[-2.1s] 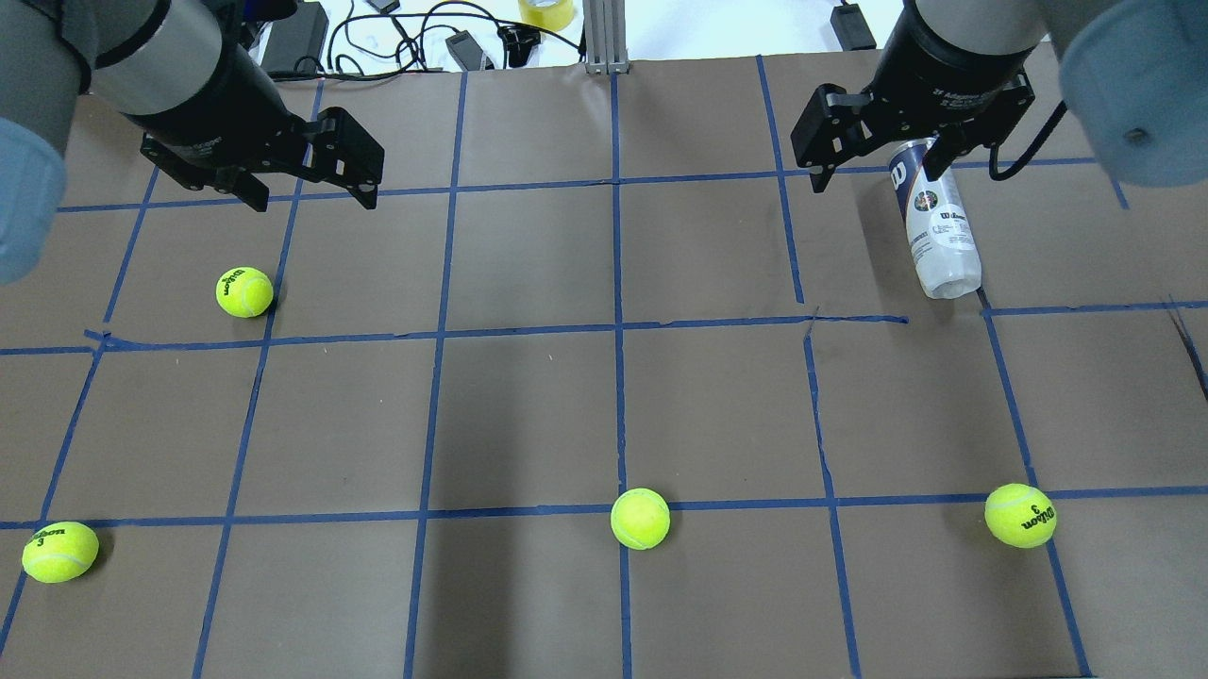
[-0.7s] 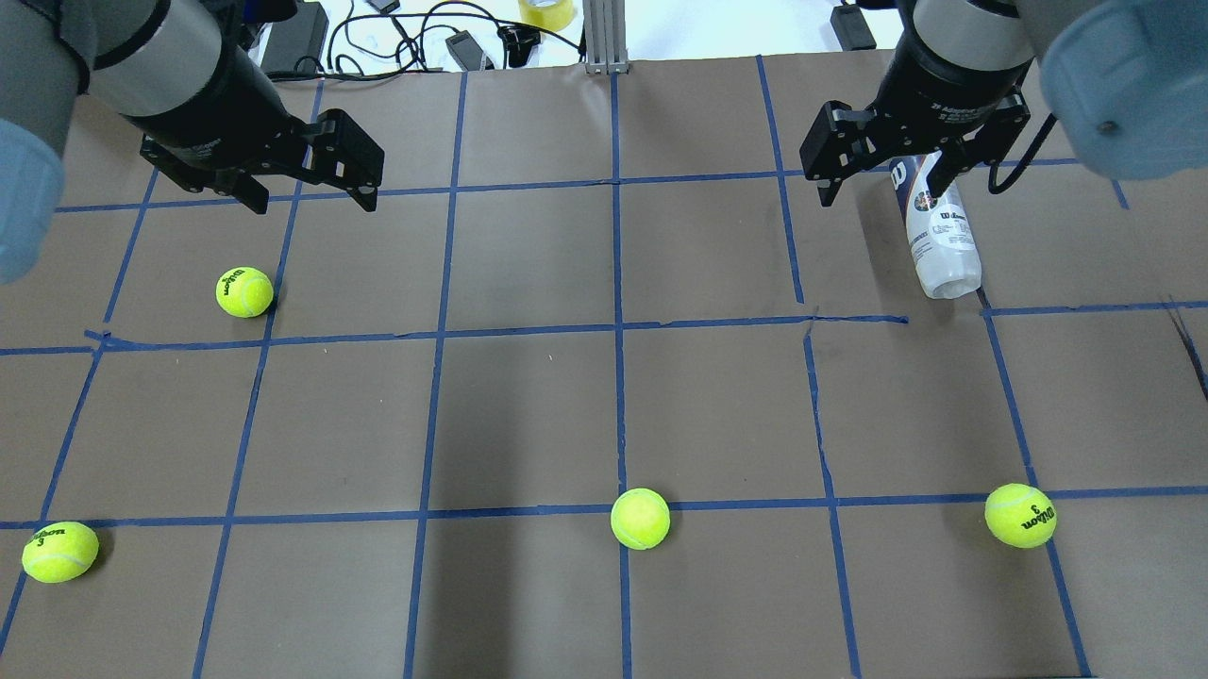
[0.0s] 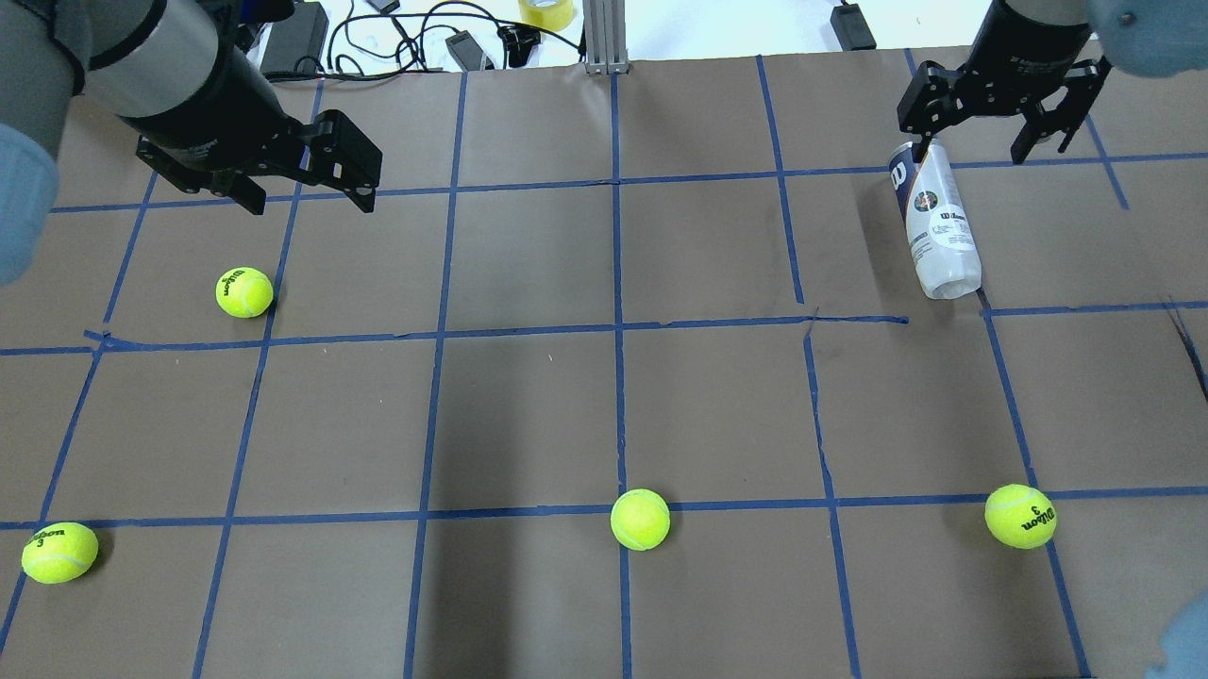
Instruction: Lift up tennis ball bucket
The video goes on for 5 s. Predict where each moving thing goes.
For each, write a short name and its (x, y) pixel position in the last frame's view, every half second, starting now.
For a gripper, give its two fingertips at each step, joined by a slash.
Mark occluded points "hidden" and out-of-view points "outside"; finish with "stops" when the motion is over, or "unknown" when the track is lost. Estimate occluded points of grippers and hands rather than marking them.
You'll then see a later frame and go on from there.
white and blue tennis ball can: (934, 219) (934, 219) (934, 219) (935, 220) (936, 221) (922, 212) (890, 198) (809, 205) (737, 219) (684, 237) (631, 255)
robot's right gripper: (920, 155)/(1012, 156) (904, 119)/(978, 120) (891, 150)/(957, 150) (886, 171)/(947, 164) (890, 179)/(944, 172) (893, 170)/(941, 164) (834, 156)/(882, 142) (724, 174)/(763, 150) (649, 211)/(672, 173) (579, 250)/(587, 205) (544, 289)/(540, 243)

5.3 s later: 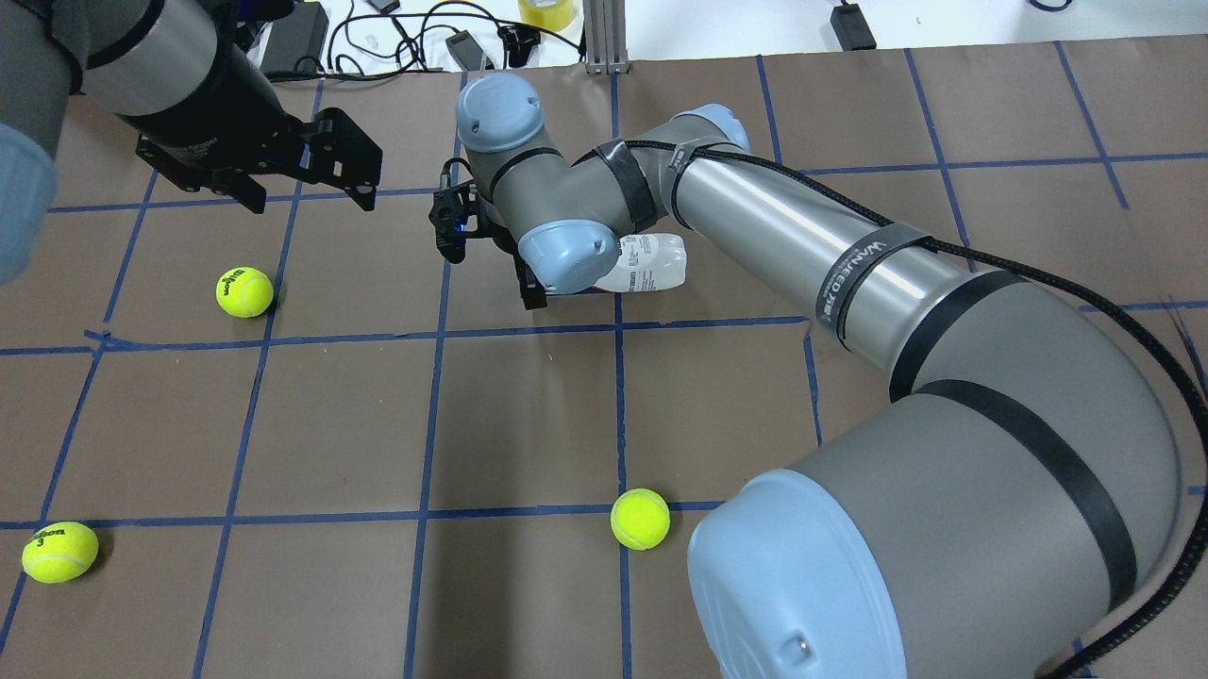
white and blue tennis ball can: (602, 264) (590, 275) (581, 283) (573, 288) (568, 289) (568, 287) (568, 287) (568, 287) (570, 287) (590, 286) (608, 285)
robot's left gripper: (268, 204)/(368, 200) (268, 205)/(367, 200) (267, 205)/(366, 201) (267, 205)/(366, 201) (268, 205)/(367, 200) (290, 212)/(384, 206) (358, 247)/(437, 234) (438, 279)/(501, 264) (470, 280)/(525, 269) (514, 279)/(542, 269) (526, 262)/(526, 262)
robot's right gripper: (538, 299)/(533, 254) (525, 304)/(523, 258) (511, 304)/(512, 258) (500, 305)/(504, 247) (520, 269)/(528, 209) (598, 196)/(620, 141) (668, 149)/(712, 101) (764, 114)/(829, 74) (845, 103)/(925, 62) (818, 122)/(912, 104) (819, 123)/(919, 117)

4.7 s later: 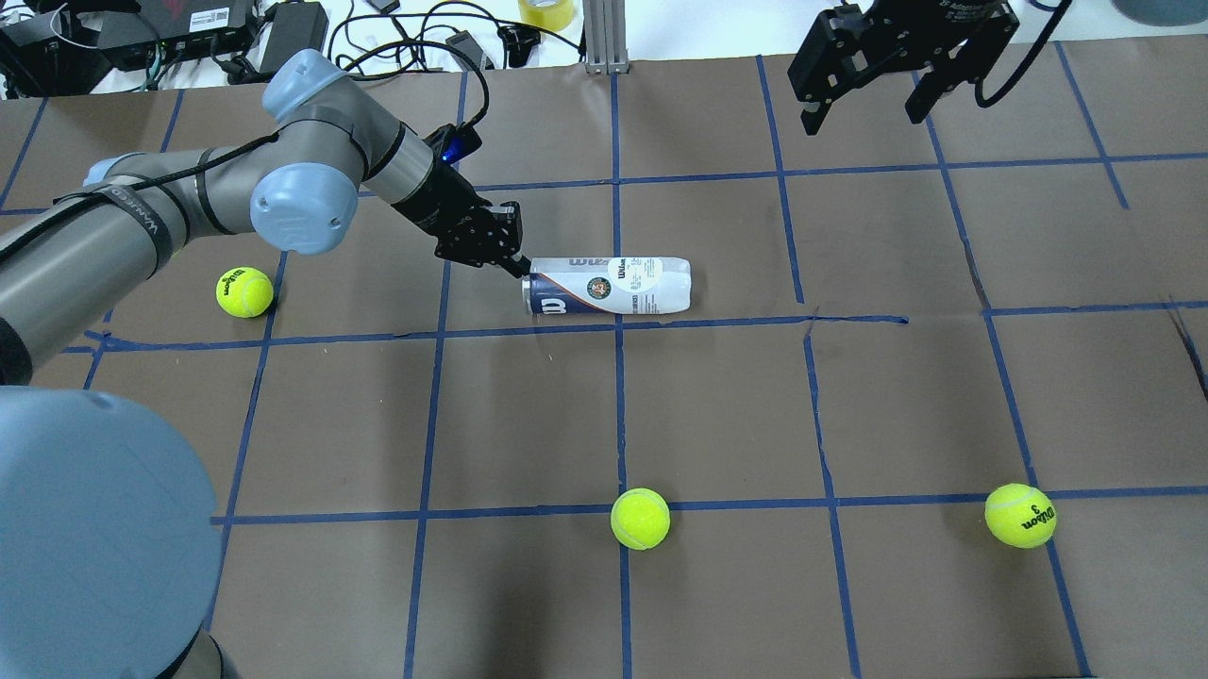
white and blue tennis ball can: (608, 285) (608, 285) (608, 285) (609, 285) (607, 281) (599, 271) (546, 232) (468, 192) (449, 195) (455, 213) (459, 226)
robot's left gripper: (522, 271)/(530, 267) (522, 258)/(523, 258) (509, 273)/(538, 254) (526, 284)/(566, 247) (552, 280)/(572, 259) (559, 249)/(564, 243) (524, 193)/(528, 190) (473, 158)/(479, 157) (460, 164)/(465, 164) (469, 187)/(474, 187) (473, 203)/(479, 203)
robot's right gripper: (812, 126)/(908, 116) (833, 128)/(937, 125) (841, 177)/(948, 183) (840, 173)/(949, 178) (835, 185)/(943, 189) (833, 198)/(940, 202) stops

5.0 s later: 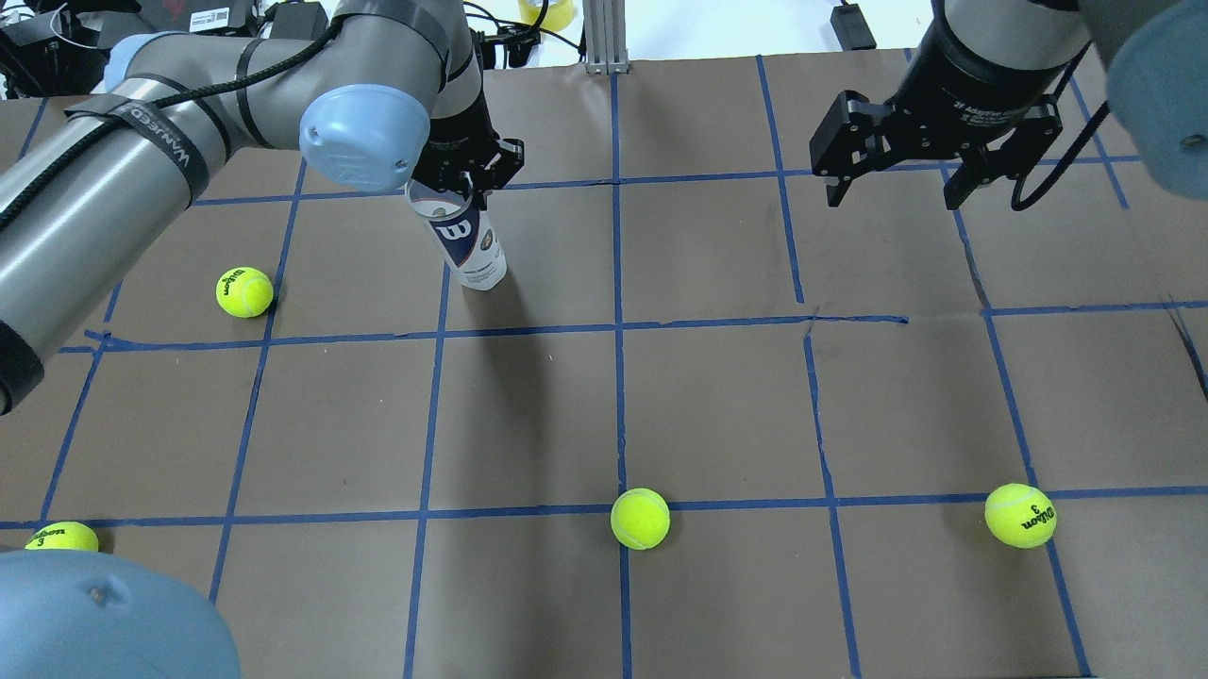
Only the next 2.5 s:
robot's left gripper: (473, 203)/(479, 202) (447, 191)/(504, 187) (402, 136)/(490, 130) (348, 209)/(446, 203) (273, 217)/(373, 211) (269, 203)/(368, 195)

